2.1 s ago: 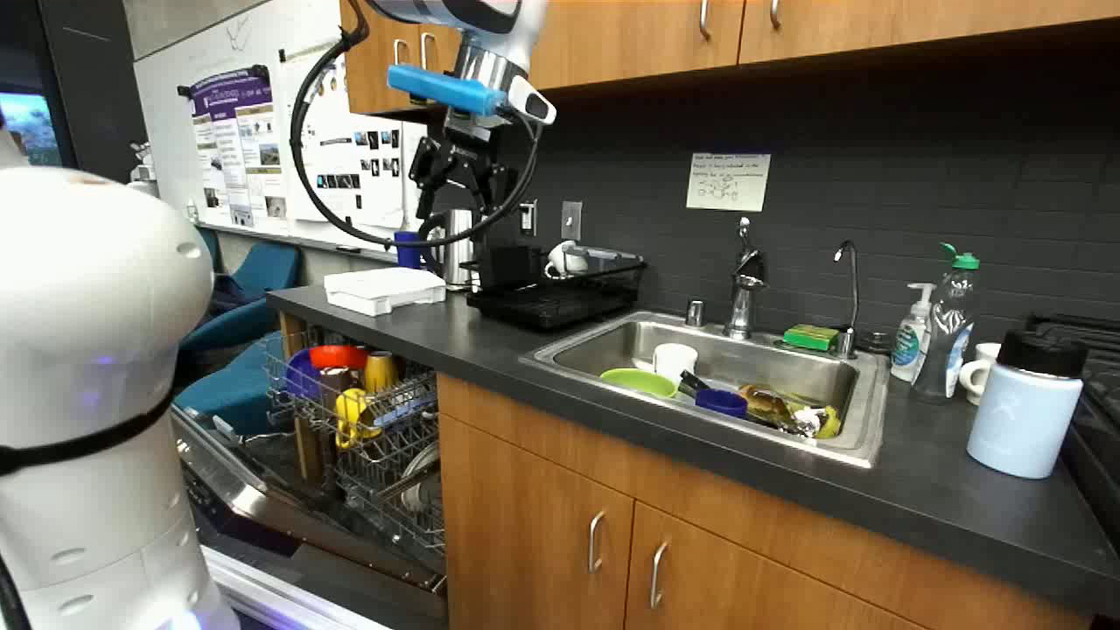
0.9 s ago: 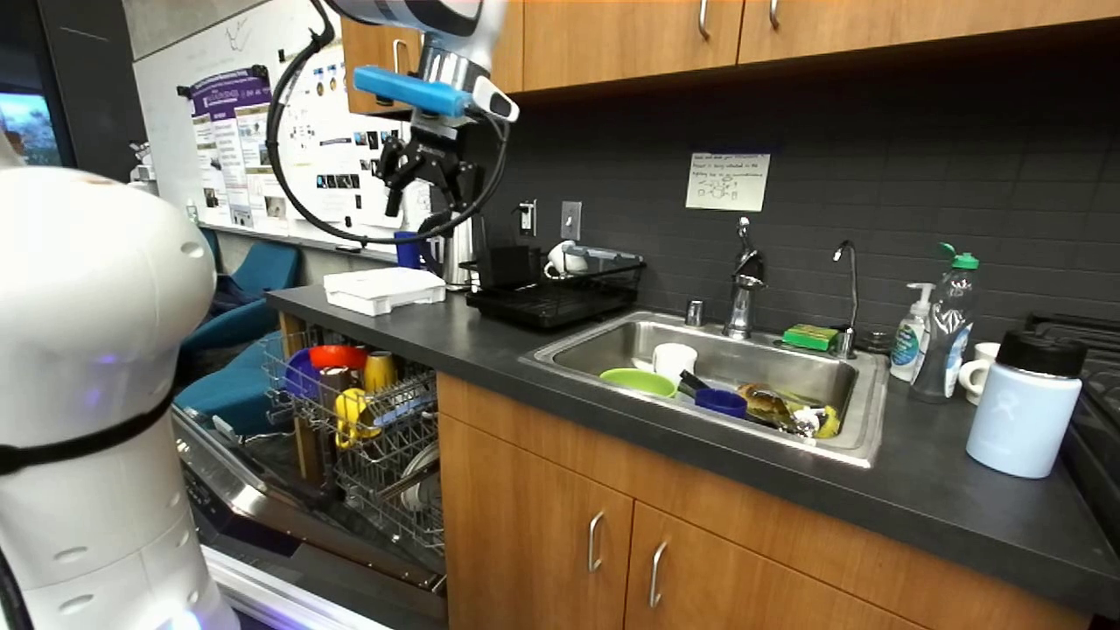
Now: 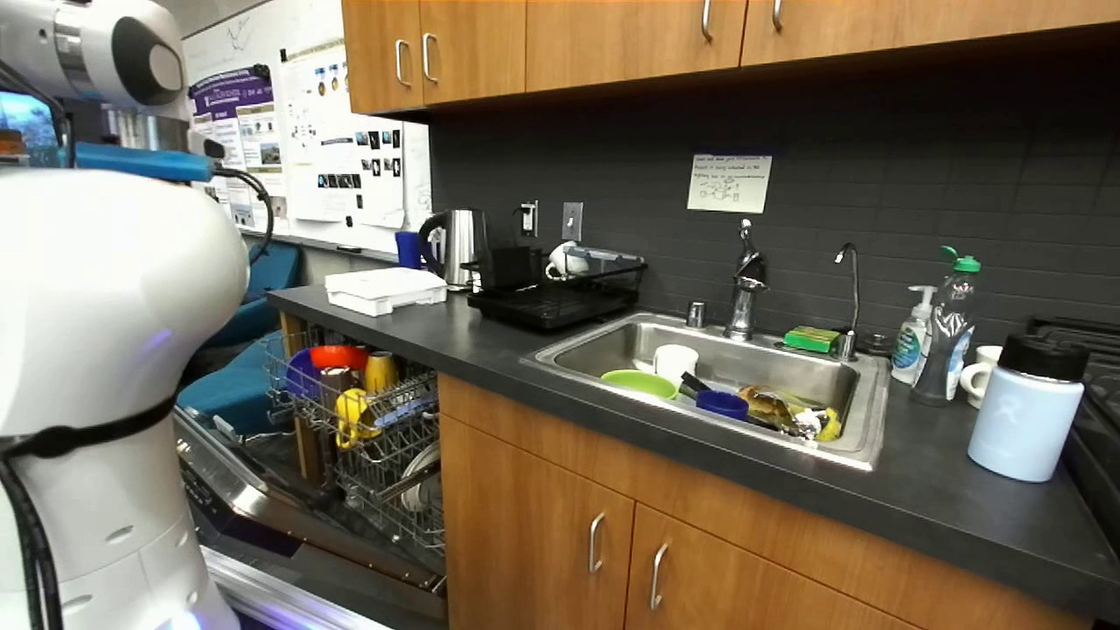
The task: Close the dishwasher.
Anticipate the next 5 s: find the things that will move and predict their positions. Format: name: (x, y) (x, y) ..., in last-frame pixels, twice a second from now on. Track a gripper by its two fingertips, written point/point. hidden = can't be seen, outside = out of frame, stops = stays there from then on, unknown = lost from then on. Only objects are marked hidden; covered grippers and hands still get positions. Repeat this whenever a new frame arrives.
gripper: (205, 280)/(131, 279) (188, 325)/(117, 339) (187, 369)/(126, 390) (173, 398)/(108, 421) (142, 417)/(69, 439) (108, 437)/(29, 458) (84, 454)/outside (89, 434)/(11, 447) (87, 445)/(11, 452) (80, 462)/(4, 468) (78, 477)/(1, 485)

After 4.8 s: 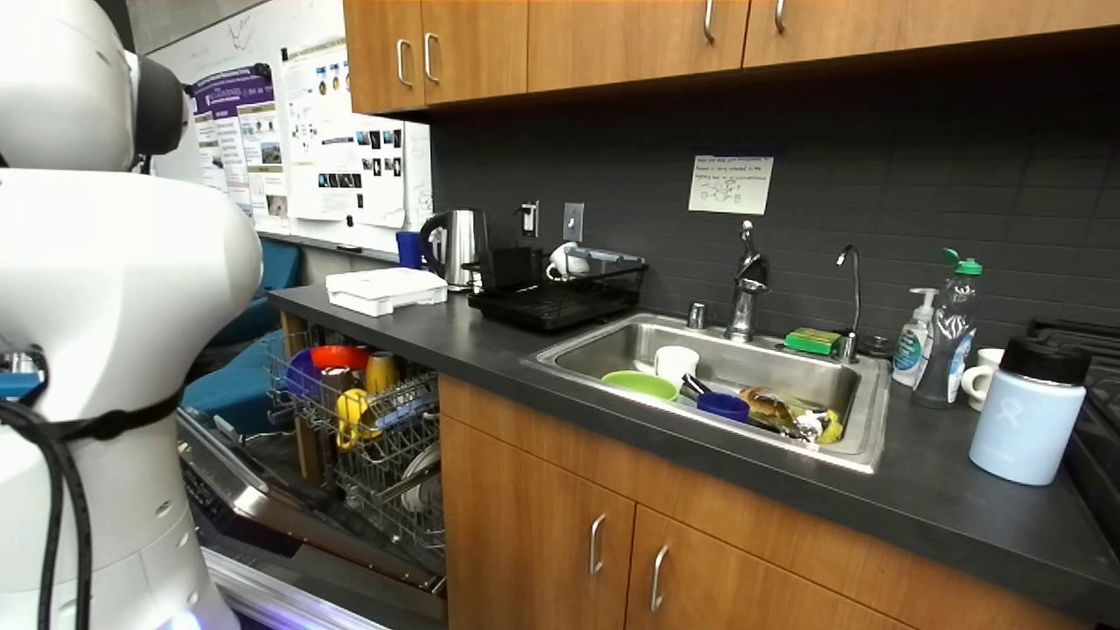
stainless steel dishwasher door: (287, 513) (288, 511) (288, 510) (294, 501) (307, 484) (324, 473) (341, 468) (350, 466) (358, 464) stops
grey wire dishwasher rack with dishes: (357, 396) (357, 396) (357, 396) (357, 396) (358, 396) (372, 391) (394, 383) hidden hidden hidden hidden
gripper: (76, 469)/outside (92, 484)/(17, 494) (122, 477)/(53, 491) (149, 462)/(86, 475) (192, 422)/(135, 434) (226, 398)/(175, 410) (262, 375)/(217, 392) (325, 357)/(292, 379) (322, 363)/(288, 385) (277, 364)/(234, 384) (274, 366)/(227, 387)

